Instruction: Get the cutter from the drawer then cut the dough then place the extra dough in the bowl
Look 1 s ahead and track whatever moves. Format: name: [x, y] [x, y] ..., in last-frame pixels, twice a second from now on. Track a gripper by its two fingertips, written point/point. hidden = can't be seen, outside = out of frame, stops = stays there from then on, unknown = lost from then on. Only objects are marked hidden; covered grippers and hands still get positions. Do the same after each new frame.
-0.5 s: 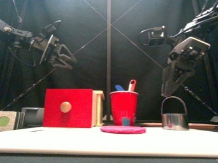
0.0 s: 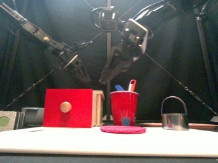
left gripper: [90, 81]/[86, 83] [93, 88]/[88, 89] [93, 91]/[88, 92]
right gripper: [103, 84]/[100, 82] [64, 102]/[63, 99] [60, 117]/[62, 114]

